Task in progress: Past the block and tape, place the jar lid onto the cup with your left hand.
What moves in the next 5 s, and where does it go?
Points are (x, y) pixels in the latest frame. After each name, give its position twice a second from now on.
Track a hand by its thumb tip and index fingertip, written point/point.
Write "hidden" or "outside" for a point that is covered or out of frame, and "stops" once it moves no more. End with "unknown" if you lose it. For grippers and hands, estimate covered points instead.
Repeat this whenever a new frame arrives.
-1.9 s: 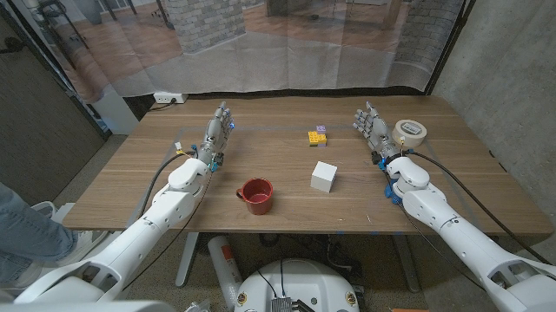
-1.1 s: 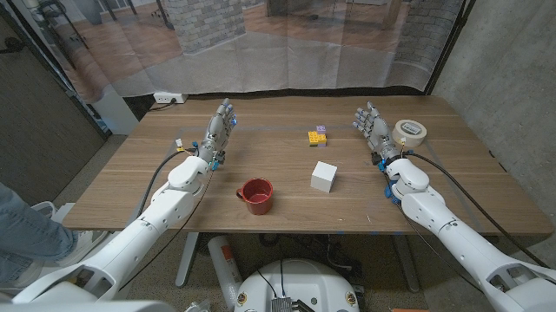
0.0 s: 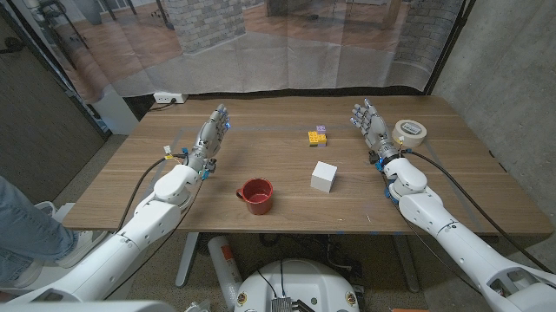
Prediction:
left robot hand: (222, 105)/(226, 109) (217, 107)/(221, 111) (216, 108)/(219, 112) (215, 110)/(217, 112) (215, 113)/(215, 115) (210, 119)/(211, 120) (207, 128)/(206, 123) (206, 135)/(203, 129) (207, 140)/(203, 133) (208, 142)/(202, 133) (203, 144)/(197, 132)
right robot hand: (366, 100)/(355, 107) (365, 99)/(355, 106) (366, 98)/(355, 105) (366, 98)/(355, 104) (366, 97)/(355, 104) (365, 96)/(355, 103) (362, 96)/(351, 103) (360, 97)/(350, 103) (358, 97)/(347, 104) (356, 97)/(346, 104) (352, 97)/(343, 103)

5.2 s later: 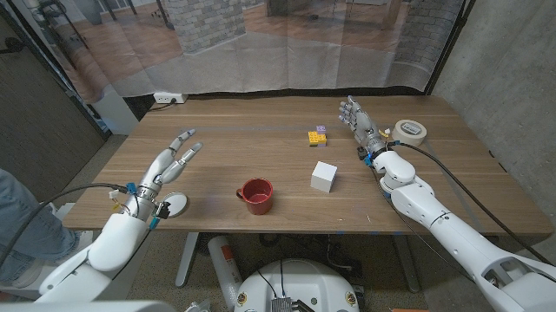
left robot hand: (201, 144)/(195, 131) (199, 146)/(193, 131) (198, 148)/(191, 131) (199, 152)/(191, 134) (198, 157)/(191, 139) (198, 163)/(191, 144) (196, 170)/(189, 149) (192, 176)/(186, 153) (187, 180)/(181, 157) (181, 185)/(176, 161) (178, 188)/(175, 165)

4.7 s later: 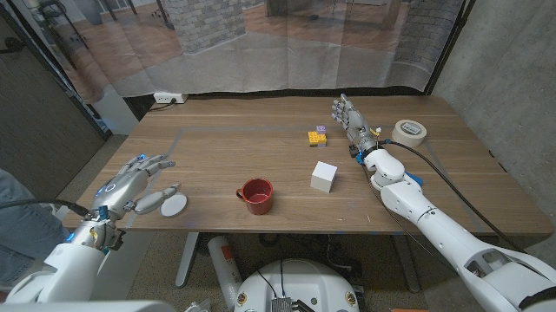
left robot hand: (179, 186)/(175, 163) (178, 189)/(175, 167) (176, 193)/(175, 171) (175, 196)/(175, 175) (169, 200)/(173, 179) (165, 204)/(170, 185) (165, 207)/(170, 190) (168, 209)/(171, 192) (171, 210)/(173, 195) (174, 213)/(174, 200) (173, 215)/(173, 203)

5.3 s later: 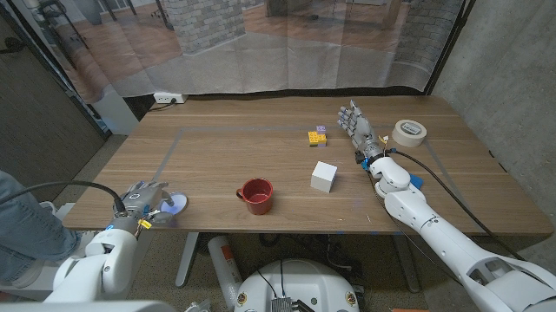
white jar lid: (173, 205) (173, 205) (173, 204) (174, 203) (176, 202) (178, 201) (182, 199) (189, 198) (190, 197) (193, 193) (195, 189)
left robot hand: (172, 215)/(172, 204) (175, 214)/(175, 204) (178, 215)/(178, 205) (180, 217)/(180, 206) (182, 216)/(182, 206) (185, 215)/(184, 206) (187, 214)/(186, 205) (190, 211)/(189, 205) (191, 210)/(190, 204) (191, 205)/(190, 199) (192, 200)/(191, 194)
right robot hand: (352, 101)/(341, 108) (354, 101)/(342, 109) (355, 102)/(344, 110) (356, 102)/(345, 110) (357, 105)/(346, 113) (358, 108)/(346, 115) (358, 110)/(347, 117) (360, 112)/(349, 119) (362, 112)/(351, 119) stops

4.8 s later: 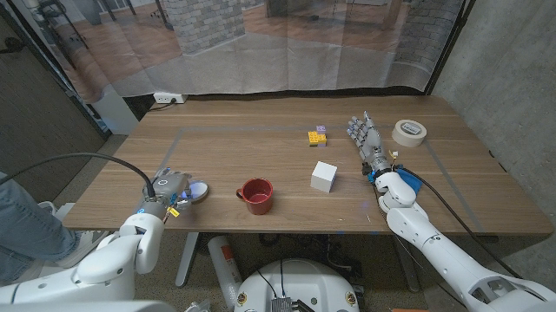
white jar lid: (195, 192) (196, 185) (201, 176) (204, 167) (210, 163) (215, 158) (221, 155) (227, 155) (234, 155) (240, 157) (246, 160)
left robot hand: (191, 203)/(190, 197) (193, 197)/(191, 191) (196, 186)/(195, 180) (199, 178)/(197, 172) (204, 173)/(203, 168) (209, 168)/(209, 164) (214, 166)/(214, 161) (219, 166)/(220, 162) (224, 166)/(225, 162) (230, 168)/(231, 163) (236, 171)/(236, 166)

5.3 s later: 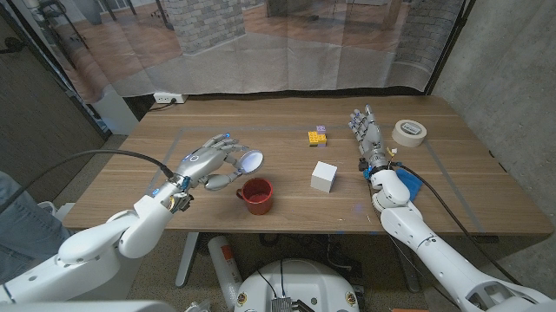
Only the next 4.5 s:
white jar lid: (250, 162) (254, 167) (256, 172) (258, 176) (257, 179) (257, 181) (257, 182) (259, 185) (261, 188) (260, 189)
left robot hand: (240, 172)/(240, 168) (243, 177)/(244, 173) (244, 182)/(245, 178) (246, 185)/(247, 181) (246, 188)/(247, 184) (246, 189)/(247, 185) (247, 190)/(247, 186) (249, 192)/(248, 188) (251, 196)/(250, 191) (254, 198)/(252, 191)

